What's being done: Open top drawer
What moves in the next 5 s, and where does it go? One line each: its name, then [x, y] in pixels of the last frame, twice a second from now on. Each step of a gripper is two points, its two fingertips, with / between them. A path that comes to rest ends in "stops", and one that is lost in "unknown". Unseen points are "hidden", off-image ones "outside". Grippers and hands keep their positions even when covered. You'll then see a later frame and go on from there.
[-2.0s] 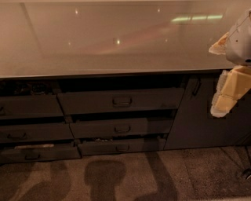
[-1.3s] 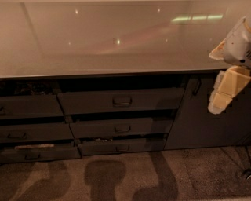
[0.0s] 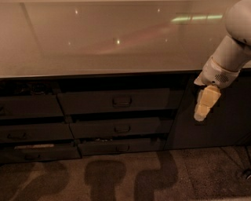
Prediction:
robot gripper with yellow fingers: [195, 82]/[198, 119] [196, 80]/[202, 127] [191, 80]/[198, 128] [162, 86]/[166, 133] [153, 94]/[158, 139] [155, 102]/[161, 147] [156, 104]/[163, 149] [160, 96]/[169, 139] [161, 90]/[174, 131] [162, 86]/[176, 126] [162, 85]/[176, 125]

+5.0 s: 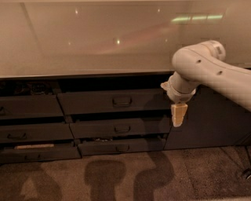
robot gripper with yellow fingers: [162, 85]/[176, 125] [160, 86]/[176, 128] [160, 87]/[177, 128] [160, 88]/[177, 128] [163, 91]/[179, 126] [163, 91]/[179, 126] [164, 91]/[178, 127] [166, 83]/[180, 117] [167, 81]/[179, 114] [166, 83]/[179, 116] [164, 86]/[178, 120]

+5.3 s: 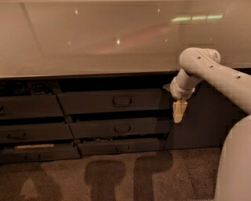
robot gripper with yellow fingers: [164, 87]/[177, 122] [162, 92]/[177, 126] [162, 93]/[177, 128] [164, 90]/[178, 125] [169, 82]/[182, 117] [169, 83]/[181, 118] [169, 86]/[181, 120] [169, 87]/[180, 120] [168, 86]/[180, 121] [167, 86]/[179, 118] [167, 86]/[177, 116]

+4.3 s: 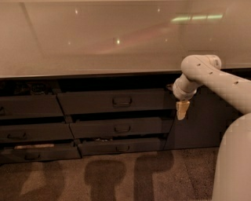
robot gripper with yellow fingers: [167, 86]/[180, 119] [167, 86]/[178, 117] [167, 86]/[174, 110] [167, 86]/[171, 104] [167, 87]/[170, 103] [167, 87]/[171, 101] [169, 87]/[172, 100] [172, 91]/[175, 101] [174, 93]/[176, 103] stops

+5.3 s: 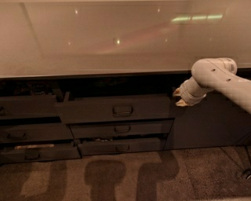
dark gray drawer: [122, 104] [122, 104] [122, 105] [122, 106] [122, 106] [122, 107] [122, 107] [122, 107] [122, 108] [122, 109] [121, 110]
robot gripper with yellow fingers: [173, 95]/[176, 104] [173, 95]/[176, 105] [173, 97]/[176, 107] [173, 99]/[176, 109] [174, 100]/[177, 109] [174, 100]/[177, 110] [174, 102]/[177, 111] [173, 102]/[177, 111] [174, 103]/[177, 113] [174, 104]/[178, 114] [174, 107]/[178, 117]

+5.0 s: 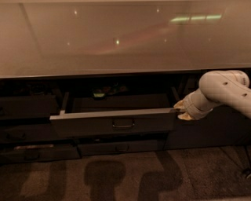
robot gripper with yellow fingers: [174, 107]/[178, 117] [175, 109]/[179, 119] [175, 109]/[179, 119] [175, 110]/[180, 120] [175, 112]/[180, 122] [175, 113]/[180, 123] [176, 115]/[181, 126] [176, 114]/[181, 124] [179, 112]/[182, 119] [184, 108]/[185, 112] [187, 104]/[188, 108]

